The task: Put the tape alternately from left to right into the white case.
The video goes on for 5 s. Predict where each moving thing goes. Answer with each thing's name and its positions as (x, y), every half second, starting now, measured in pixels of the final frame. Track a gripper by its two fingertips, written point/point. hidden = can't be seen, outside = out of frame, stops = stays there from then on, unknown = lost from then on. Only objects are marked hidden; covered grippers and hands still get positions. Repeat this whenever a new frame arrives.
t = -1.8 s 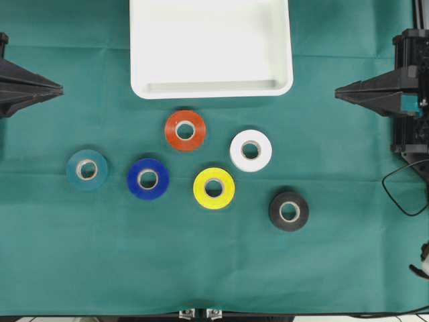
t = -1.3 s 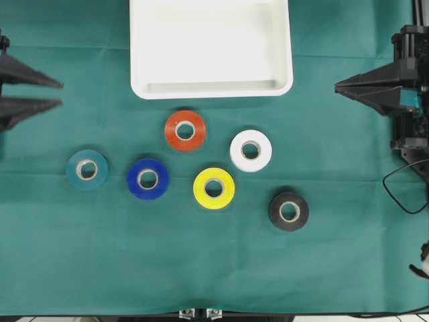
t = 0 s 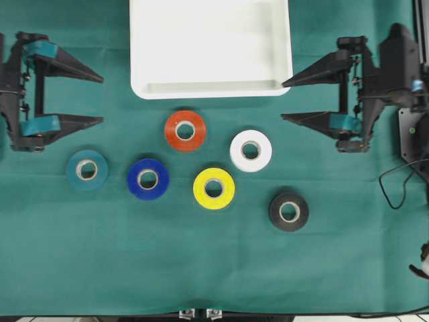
robot's left gripper: (103, 80)/(102, 120) (123, 89)/(123, 127) (126, 90)/(125, 127) (125, 90)/(125, 127) (125, 90)/(125, 127) (124, 90)/(124, 127) (121, 92)/(121, 128) stops
robot's right gripper: (284, 120)/(286, 81) (266, 125)/(269, 87) (262, 133)/(264, 96) (247, 155)/(248, 119) (230, 172)/(230, 137) (218, 180)/(219, 146) (210, 187)/(211, 153) (212, 188)/(214, 156) (212, 187)/(214, 157) (212, 178)/(213, 165) (213, 173)/(213, 160)

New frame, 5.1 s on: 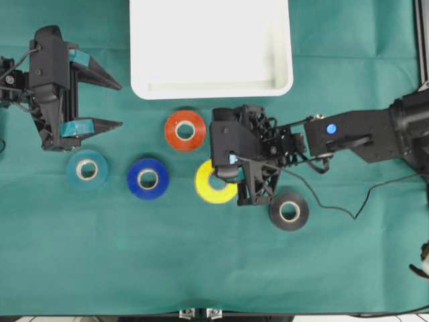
yellow tape roll: (217, 181) (215, 163) (215, 134) (217, 89) (219, 45) (219, 19) (218, 20) (212, 29) stops
robot's right gripper: (213, 171)/(213, 158) (213, 167)/(214, 154) (210, 119)/(212, 106) (213, 62)/(217, 49) (215, 19)/(221, 7) (220, 10)/outside (220, 12)/(226, 1) (212, 17)/outside (211, 21)/outside (212, 57)/(224, 24) (221, 108)/(227, 71)

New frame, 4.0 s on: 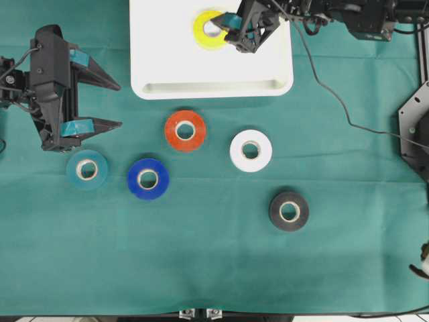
blue tape roll: (147, 179) (147, 179) (147, 179) (147, 179) (147, 179) (147, 179) (147, 179) (147, 179) (147, 177) (146, 169) (144, 157)
robot's left gripper: (120, 89)/(121, 125) (120, 89)/(121, 125) (120, 89)/(121, 125) (120, 89)/(121, 125) (119, 95)/(121, 130) (121, 115)/(123, 147) (144, 141)/(144, 173) (151, 146)/(152, 176) (153, 151)/(154, 174) (151, 160)/(151, 163) (149, 141)/(149, 144)
robot's right gripper: (211, 21)/outside (212, 57)/(224, 24) (221, 108)/(227, 71) (240, 137)/(242, 100) stops

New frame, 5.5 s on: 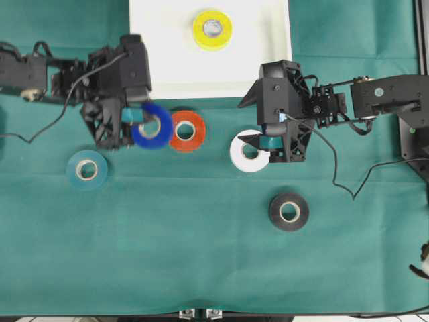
blue tape roll: (151, 126) (163, 78) (173, 64) (179, 60) stops
robot's left gripper: (154, 108)/(155, 111) (167, 61)/(167, 64) (177, 46)/(178, 50) (176, 23)/(181, 69) (176, 26)/(179, 73) (172, 54)/(171, 102) (167, 76)/(165, 124) stops
robot's right gripper: (240, 139)/(241, 102) (238, 139)/(239, 103) (238, 140)/(239, 103) (238, 140)/(239, 104) (238, 140)/(239, 104) (239, 141)/(240, 104) (239, 140)/(240, 104) (248, 143)/(250, 108) (252, 147)/(255, 114) (247, 150)/(250, 117) (246, 150)/(248, 118)

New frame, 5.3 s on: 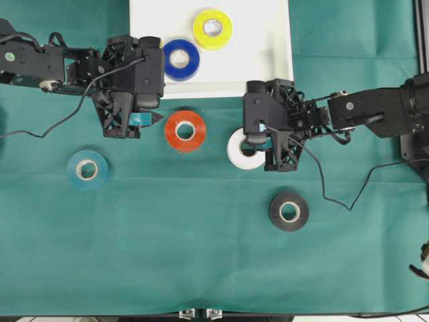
white tape roll: (248, 148) (245, 145) (234, 123) (232, 83) (225, 65) (220, 60) (220, 62) stops
robot's right gripper: (245, 140)/(246, 127) (243, 136)/(244, 123) (232, 113)/(234, 99) (231, 71)/(234, 58) (223, 53)/(227, 41) (218, 50)/(222, 37) (214, 63)/(226, 25) (218, 73)/(227, 35) (226, 110)/(231, 70) (231, 132)/(232, 92) (238, 154)/(235, 113)

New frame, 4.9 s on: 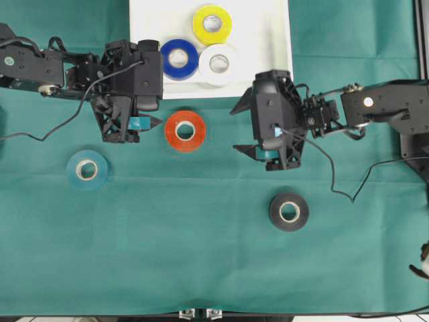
red tape roll: (185, 131) (185, 131) (185, 131) (185, 131) (185, 131) (187, 132) (187, 134) (187, 136) (190, 137) (189, 130) (183, 86)
robot's left gripper: (164, 81)/(162, 128) (164, 81)/(163, 128) (164, 88)/(164, 135) (169, 104)/(180, 144) (169, 108)/(189, 143) (174, 109)/(194, 143) (178, 114)/(192, 138) (183, 121)/(185, 124) (186, 122)/(187, 125) (184, 118)/(186, 121) (182, 73)/(183, 76)
robot's right gripper: (236, 150)/(234, 109) (246, 161)/(242, 120) (246, 161)/(242, 120) (247, 161)/(243, 121) (250, 161)/(246, 121) stops

